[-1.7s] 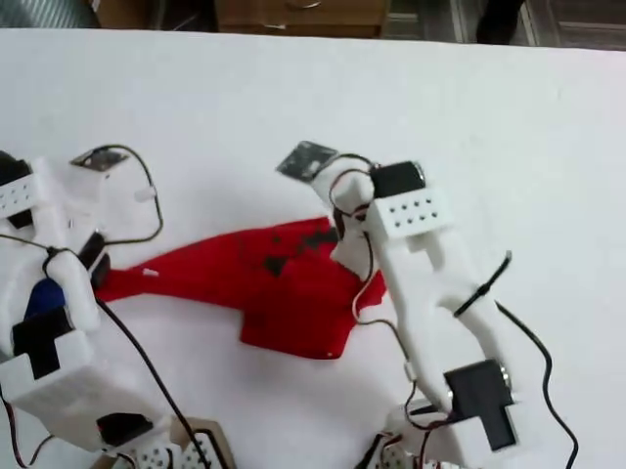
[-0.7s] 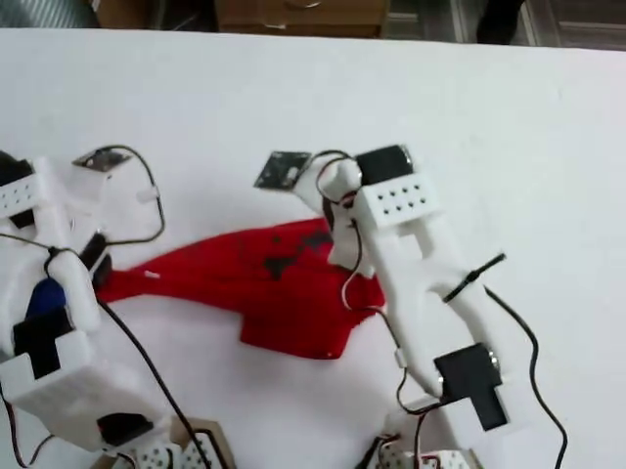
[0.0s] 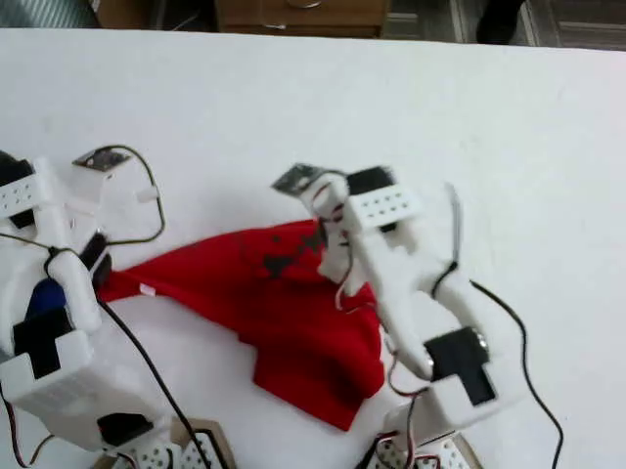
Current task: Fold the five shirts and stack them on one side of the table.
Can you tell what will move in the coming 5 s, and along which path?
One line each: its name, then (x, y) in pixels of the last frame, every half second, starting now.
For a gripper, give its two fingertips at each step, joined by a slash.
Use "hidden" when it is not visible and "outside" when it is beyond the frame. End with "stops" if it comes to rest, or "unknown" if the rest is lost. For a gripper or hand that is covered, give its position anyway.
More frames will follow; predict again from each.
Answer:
red shirt: (278, 303) (271, 254) (266, 216) (268, 216) (269, 216) (269, 216) (269, 216) (271, 210) (297, 186) (354, 173) (374, 167)
left gripper: (101, 287)/(95, 284) (111, 263)/(105, 260) (119, 241)/(113, 238) (118, 236)/(112, 233) (117, 235)/(111, 233) (117, 235)/(111, 233) (117, 235)/(111, 233) (129, 244)/(123, 241) (142, 174)/(134, 170) (126, 145)/(116, 139) (91, 125)/(80, 119)
right gripper: (335, 252)/(342, 247) (326, 201)/(333, 197) (320, 161)/(327, 158) (344, 160)/(364, 153) (339, 241)/(367, 234) (332, 272)/(360, 266) (346, 270)/(357, 267) (384, 212)/(391, 210) (446, 124)/(455, 122) (522, 61)/(537, 61) (567, 26)/(593, 28)

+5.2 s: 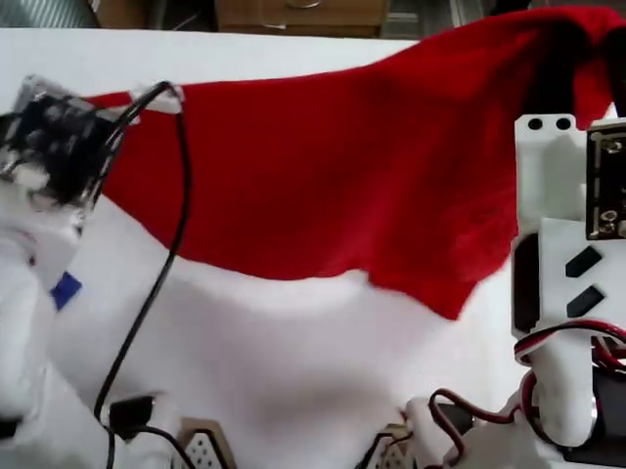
red shirt: (357, 166) (315, 174) (357, 225) (318, 291) (298, 224) (291, 197) (293, 188) (297, 205) (301, 228) (305, 252) (307, 256)
left gripper: (70, 113)/(59, 107) (10, 129)/(0, 127) (2, 211)/(0, 219) (2, 209)/(0, 217) (77, 144)/(68, 141) (125, 103)/(117, 98) (148, 76)/(140, 72) (153, 122)/(145, 118) (153, 187)/(146, 183) (153, 252)/(147, 248) (157, 268)/(151, 264)
right gripper: (565, 25)/(597, 27) (567, 35)/(603, 37) (606, 143)/(623, 145) (610, 195)/(624, 197) (485, 96)/(496, 95) (434, 53)/(444, 51) (430, 33)/(439, 31) (425, 76)/(434, 74) (420, 135)/(428, 132) (415, 193)/(423, 190) (418, 246)/(426, 242)

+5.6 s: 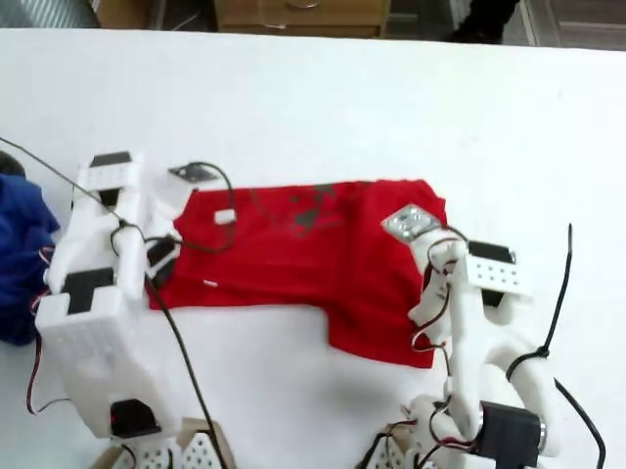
red shirt: (308, 261) (307, 261) (306, 261) (306, 261) (305, 262) (302, 258) (299, 255) (295, 252) (291, 245) (281, 239) (269, 233)
left gripper: (161, 286)/(155, 283) (158, 283)/(152, 280) (163, 287)/(147, 277) (175, 295)/(141, 275) (166, 264)/(137, 241) (157, 234)/(136, 213) (166, 214)/(153, 202) (170, 203)/(163, 199) (155, 203)/(149, 199) (146, 205)/(132, 197) (137, 208)/(114, 193)
right gripper: (423, 309)/(429, 304) (423, 309)/(429, 304) (423, 308)/(434, 300) (423, 306)/(441, 293) (411, 264)/(435, 248) (398, 237)/(421, 220) (393, 216)/(407, 206) (389, 197)/(397, 193) (378, 191)/(386, 187) (375, 179)/(390, 173) (375, 166)/(398, 158)

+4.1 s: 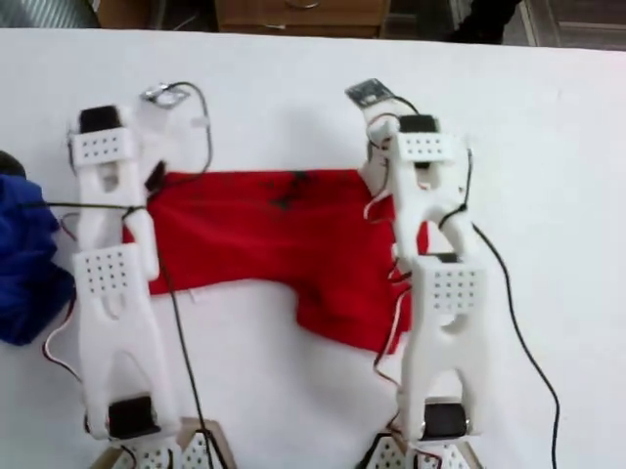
red shirt: (291, 244) (279, 238) (269, 233) (269, 233) (269, 233) (269, 233) (269, 235) stops
left gripper: (153, 203)/(146, 199) (144, 206)/(128, 196) (134, 222)/(112, 207) (124, 274)/(101, 261) (126, 269)/(104, 255) (127, 263)/(107, 250) stops
right gripper: (376, 190)/(383, 186) (375, 177)/(392, 170) (371, 183)/(394, 174) (354, 253)/(377, 239) (347, 271)/(370, 256) (340, 289)/(363, 272) (307, 309)/(323, 294) (296, 313)/(309, 297) (293, 319)/(305, 302) (293, 317)/(302, 305) (295, 310)/(305, 299)

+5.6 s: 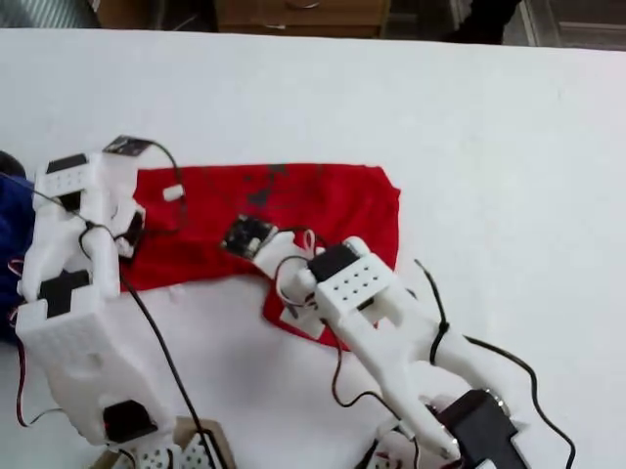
left gripper: (128, 263)/(110, 251) (128, 263)/(110, 251) (128, 263)/(110, 251) (127, 258)/(108, 247) (125, 252)/(106, 241) (118, 229)/(99, 220) (115, 208)/(97, 200) (114, 206)/(97, 198) (116, 230)/(99, 220) (120, 254)/(102, 243) (124, 253)/(105, 243)
right gripper: (288, 313)/(302, 291) (287, 315)/(298, 300) (283, 299)/(295, 285) (281, 288)/(294, 272) (280, 278)/(294, 261) (285, 275)/(300, 258) (293, 285)/(308, 269) (314, 268)/(331, 251) (349, 228)/(368, 212) (374, 196)/(392, 183) (368, 209)/(383, 196)

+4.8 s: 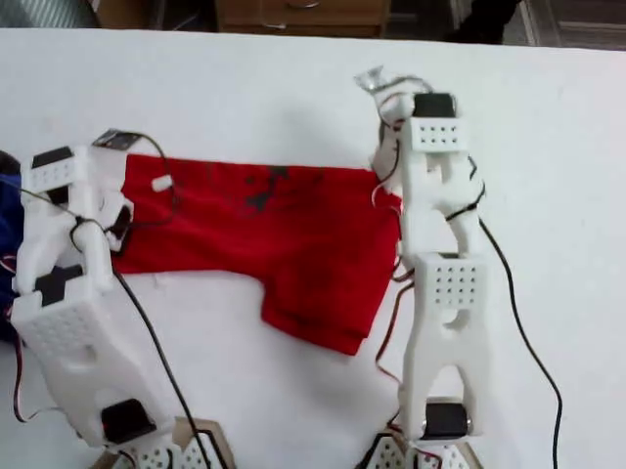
red shirt: (261, 237) (261, 237) (261, 237) (261, 237) (260, 234) (256, 228) (248, 218) stops
left gripper: (120, 254)/(102, 243) (129, 250)/(109, 241) (138, 247)/(117, 240) (143, 244)/(121, 238) stops
right gripper: (381, 186)/(397, 174) (349, 244)/(361, 228) (316, 301)/(325, 282) (295, 329)/(301, 314) (304, 305)/(308, 298) (317, 272)/(320, 265) (317, 218)/(320, 210) (324, 183)/(332, 174) (319, 186)/(335, 169) (277, 214)/(296, 199) (307, 220)/(327, 205)

